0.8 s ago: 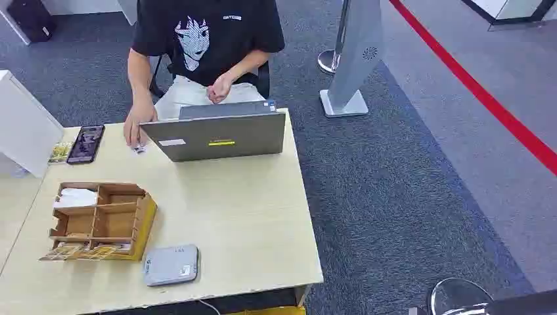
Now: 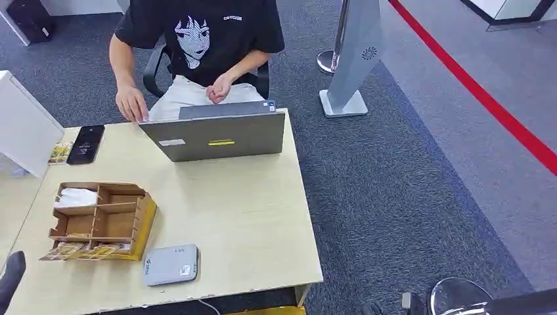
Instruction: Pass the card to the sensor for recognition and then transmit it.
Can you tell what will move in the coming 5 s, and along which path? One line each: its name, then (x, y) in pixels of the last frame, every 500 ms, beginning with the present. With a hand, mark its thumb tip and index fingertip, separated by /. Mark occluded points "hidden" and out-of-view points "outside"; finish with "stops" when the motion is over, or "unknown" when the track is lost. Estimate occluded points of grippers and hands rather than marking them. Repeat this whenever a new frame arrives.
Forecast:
white ID card: (144, 121) (103, 132) (67, 138) (27, 109) (21, 124) (89, 188) (148, 243) (162, 250) (149, 221) (139, 192) (129, 164)
left robot hand: (19, 253)/(0, 239) (54, 198)/(3, 210) (39, 167)/(4, 93) (21, 114)/(15, 104) (24, 129)/(17, 118) (90, 195)/(87, 181) (145, 250)/(147, 234) (157, 254)/(160, 239) (146, 234)/(148, 215) (132, 230)/(129, 198) (118, 227)/(111, 180)
right robot hand: (364, 305)/(375, 304) (354, 296)/(366, 291) (345, 288)/(357, 281) (339, 284)/(352, 277) (339, 283)/(352, 278) (340, 283)/(353, 277) (341, 282)/(353, 276) (340, 279)/(353, 273) (339, 281)/(352, 275) (339, 284)/(352, 278) (339, 287)/(352, 280)
human hand on the left: (146, 117)/(139, 121) (101, 119)/(96, 127) (71, 123)/(60, 131) (30, 101)/(21, 99) (49, 104)/(37, 102) (88, 119)/(79, 120) (119, 131)/(113, 134) (118, 130)/(113, 134) (118, 131)/(113, 134) (119, 136)/(112, 139) (119, 141)/(111, 145)

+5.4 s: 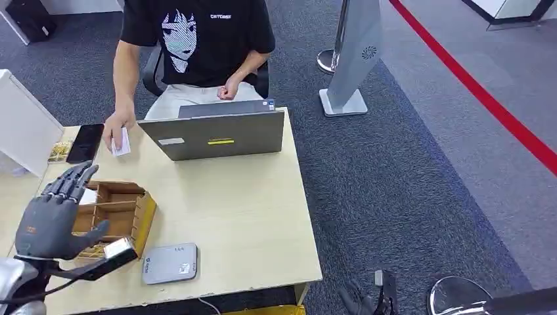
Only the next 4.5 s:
white ID card: (121, 142) (117, 154) stops
yellow printed card: (103, 251) (103, 251) (103, 251) (102, 251) (102, 250) (102, 250) (100, 247) hidden hidden (45, 107)
left robot hand: (107, 224)/(96, 166) (117, 273)/(130, 218) (84, 277)/(86, 223) (89, 270)/(89, 216) (95, 263)/(91, 210) (101, 258)/(94, 205) (104, 251)/(102, 224) (74, 206)/(75, 194) (64, 186)/(49, 158) (60, 175)/(25, 125)
right robot hand: (339, 290)/(352, 283) (346, 289)/(359, 280) (346, 289)/(359, 280) (345, 286)/(357, 277) (343, 284)/(355, 274) (342, 281)/(353, 271) (342, 282)/(355, 273) stops
human hand on the left: (119, 145)/(110, 149) (128, 147)/(116, 157) (130, 148)/(115, 157) (129, 148)/(114, 157) (128, 147)/(114, 157) (127, 147)/(113, 157) (128, 147)/(113, 157) (76, 145)/(55, 162) (57, 129)/(39, 142) (48, 109)/(36, 115)

